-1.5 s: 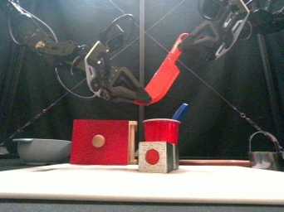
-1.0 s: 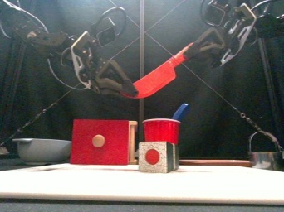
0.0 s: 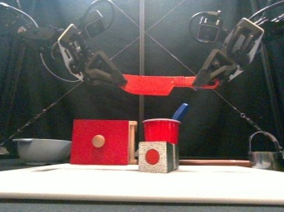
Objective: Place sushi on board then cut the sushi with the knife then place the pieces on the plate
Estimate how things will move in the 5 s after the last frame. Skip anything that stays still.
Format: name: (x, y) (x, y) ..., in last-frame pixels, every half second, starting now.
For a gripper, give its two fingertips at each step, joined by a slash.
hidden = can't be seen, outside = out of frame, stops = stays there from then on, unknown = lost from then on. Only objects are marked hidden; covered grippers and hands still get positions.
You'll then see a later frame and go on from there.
red plastic knife: (163, 84) (170, 98) (177, 112) (185, 125) (185, 128) (185, 129) (185, 132) (185, 140) (185, 147) (183, 143) (180, 132)
left gripper: (126, 84)/(125, 82) (131, 99)/(130, 97) (136, 115)/(135, 112) (142, 130)/(140, 127) (140, 133)/(139, 130) (140, 133)/(138, 130) (138, 135)/(136, 132) (136, 140)/(135, 137) (134, 145)/(133, 141) (132, 143)/(131, 139) (131, 136)/(130, 133)
right gripper: (194, 85)/(194, 88) (205, 99)/(204, 101) (217, 113)/(214, 115) (229, 127)/(225, 128) (228, 132)/(224, 132) (229, 134)/(225, 134) (229, 140)/(225, 139) (230, 149)/(226, 148) (231, 159)/(227, 157) (229, 153)/(225, 152) (226, 137)/(222, 137)

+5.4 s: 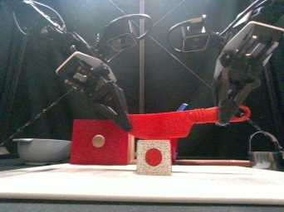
red plastic knife: (177, 123) (181, 123) (183, 123) (183, 125) (183, 126) (183, 126) (181, 124) (181, 135) (181, 146) (180, 140) (179, 123)
left gripper: (130, 130)/(130, 127) (128, 129)/(128, 126) (128, 128)/(128, 124) (128, 128)/(128, 125) (127, 129)/(127, 126) (127, 128)/(127, 125) (127, 128)/(127, 125) (126, 140)/(126, 136) (125, 152)/(125, 148) (124, 146)/(124, 142) (122, 127)/(123, 124)
right gripper: (223, 123)/(219, 124) (230, 127)/(225, 128) (235, 131)/(230, 131) (236, 133)/(231, 133) (235, 135)/(229, 135) (235, 136)/(229, 136) (234, 134)/(228, 134) (235, 144)/(229, 143) (236, 155)/(230, 153) (238, 150)/(232, 148) (240, 133)/(233, 133)

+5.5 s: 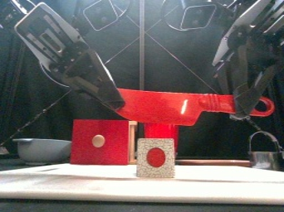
red plastic knife: (177, 105) (177, 118) (176, 120) (175, 121) (175, 121) (174, 123) (172, 130) (169, 139) (170, 133) (159, 113) (153, 102)
left gripper: (121, 108)/(122, 105) (119, 120)/(120, 116) (118, 122)/(119, 119) (118, 123)/(119, 120) (117, 123)/(119, 120) (117, 124)/(118, 121) (113, 134)/(114, 130) (107, 149)/(109, 145) (109, 137)/(112, 133) (121, 105)/(125, 100) (127, 87)/(133, 81)
right gripper: (242, 116)/(235, 117) (241, 132)/(235, 132) (239, 133)/(232, 133) (237, 134)/(230, 133) (236, 134)/(230, 133) (237, 137)/(230, 137) (237, 142)/(230, 142) (237, 146)/(230, 145) (239, 147)/(232, 146) (219, 129)/(214, 128) (209, 119)/(204, 119)

